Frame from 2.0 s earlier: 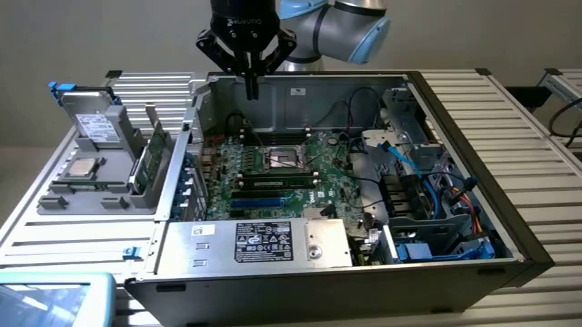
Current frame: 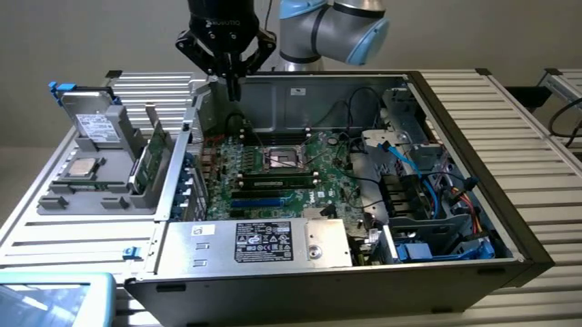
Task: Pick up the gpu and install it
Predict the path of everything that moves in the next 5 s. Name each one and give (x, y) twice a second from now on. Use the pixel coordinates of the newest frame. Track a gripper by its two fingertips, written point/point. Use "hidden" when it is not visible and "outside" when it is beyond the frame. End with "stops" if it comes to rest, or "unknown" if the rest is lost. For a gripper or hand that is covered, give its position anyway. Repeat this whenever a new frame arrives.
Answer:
gripper: (236, 96)/(235, 96) (224, 96)/(222, 96) (212, 97)/(210, 97) (197, 98)/(196, 98) (182, 99)/(180, 99) (168, 101)/(166, 101) (155, 101)/(154, 101) (144, 102)/(142, 102) (135, 104)/(133, 104) stops

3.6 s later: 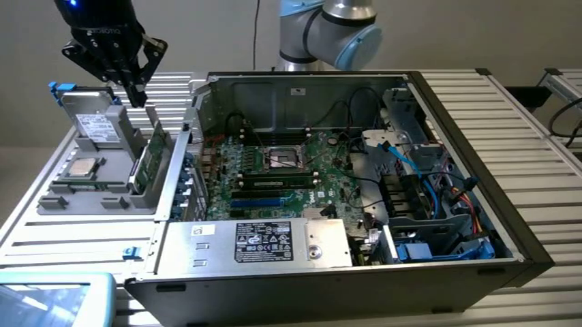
gripper: (141, 103)/(140, 103) (134, 105)/(132, 105) (131, 105)/(129, 105) (131, 103)/(130, 103) (129, 103)/(127, 103) (129, 103)/(127, 103) (129, 103)/(127, 103) (132, 103)/(124, 103) (139, 103)/(117, 103) (140, 107)/(114, 106) (139, 111)/(113, 110)

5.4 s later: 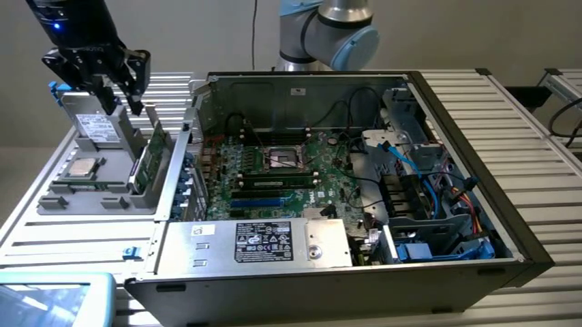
gripper: (138, 111)/(113, 110) (137, 114)/(112, 113) (138, 118)/(114, 117) (140, 122)/(116, 122) (141, 127)/(118, 126) (143, 131)/(120, 130) (145, 135)/(122, 134) (146, 139)/(124, 139) (147, 144)/(125, 144) (149, 148)/(127, 147) (151, 152)/(129, 151)

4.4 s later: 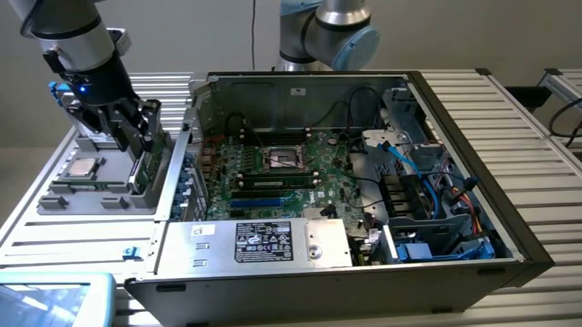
gripper: (149, 148)/(126, 147) (150, 151)/(128, 150) (152, 154)/(130, 153) (154, 157)/(132, 157) (155, 159)/(134, 158) (155, 159)/(134, 158) stops

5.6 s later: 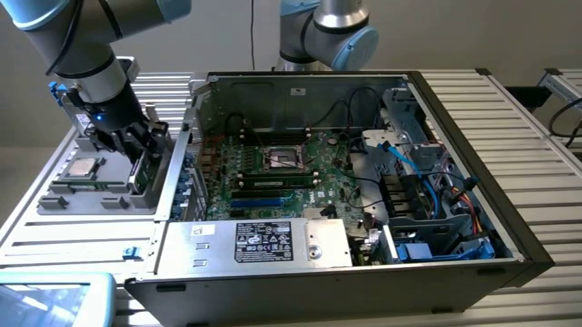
green graphics card: (149, 158) (149, 158) (148, 156) (145, 152) (142, 147) (138, 140) (135, 132) (131, 124) (128, 114) (127, 104) (128, 95)
gripper: (157, 163)/(137, 162) (152, 163)/(143, 163) (152, 163)/(143, 163) (151, 158)/(141, 158) (147, 151)/(137, 151) (144, 143)/(134, 143) (141, 136)/(130, 135) (136, 126)/(125, 126) (132, 116)/(121, 116) (133, 106)/(122, 105) (135, 94)/(123, 94)

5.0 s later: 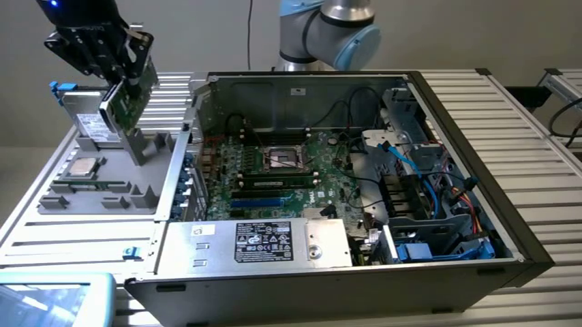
green graphics card: (128, 95) (136, 91) (144, 87) (152, 83) (160, 79) (171, 79) (182, 80) (196, 81) (211, 82) (228, 83) (243, 84)
gripper: (135, 94)/(123, 94) (139, 83)/(126, 83) (149, 77)/(136, 76) (160, 75)/(146, 75) (168, 75)/(155, 75) (179, 76)/(166, 75) (191, 77)/(177, 76) (206, 77)/(193, 76) (222, 77)/(208, 76) (238, 77)/(224, 76) (254, 77)/(240, 76)

